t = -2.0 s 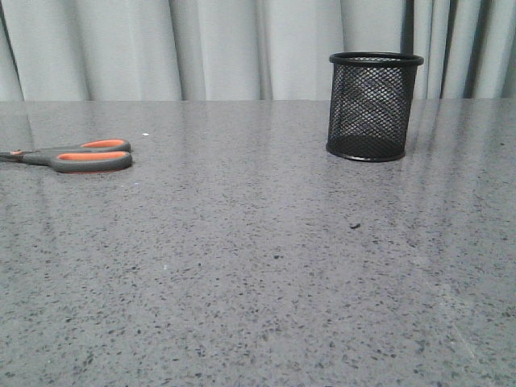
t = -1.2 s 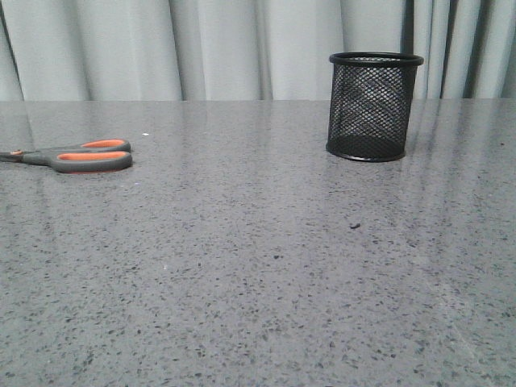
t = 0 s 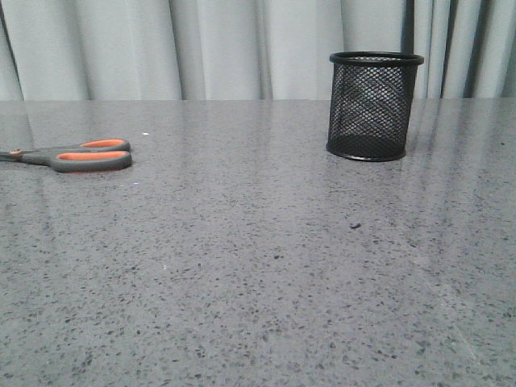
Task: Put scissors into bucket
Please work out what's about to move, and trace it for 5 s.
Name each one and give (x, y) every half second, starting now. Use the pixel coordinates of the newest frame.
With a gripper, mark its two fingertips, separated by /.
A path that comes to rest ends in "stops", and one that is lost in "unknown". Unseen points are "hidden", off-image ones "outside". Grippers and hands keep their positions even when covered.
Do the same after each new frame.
gray and orange scissors: (64, 157) (64, 157) (64, 157) (64, 157) (64, 157) (64, 157) (64, 157) (66, 158) (66, 134) hidden hidden
robot's left gripper: outside outside outside outside outside (17, 113)/(1, 129) (30, 150)/(13, 165) (28, 156)/(16, 166) (27, 151)/(20, 157) outside outside

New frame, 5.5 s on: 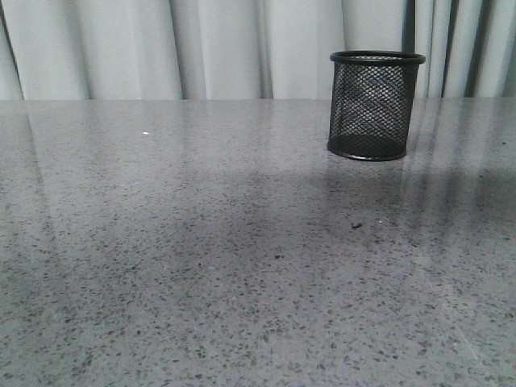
gray and orange scissors: hidden hidden hidden (360, 2) (379, 20) (398, 37) (414, 51) (414, 56) stops

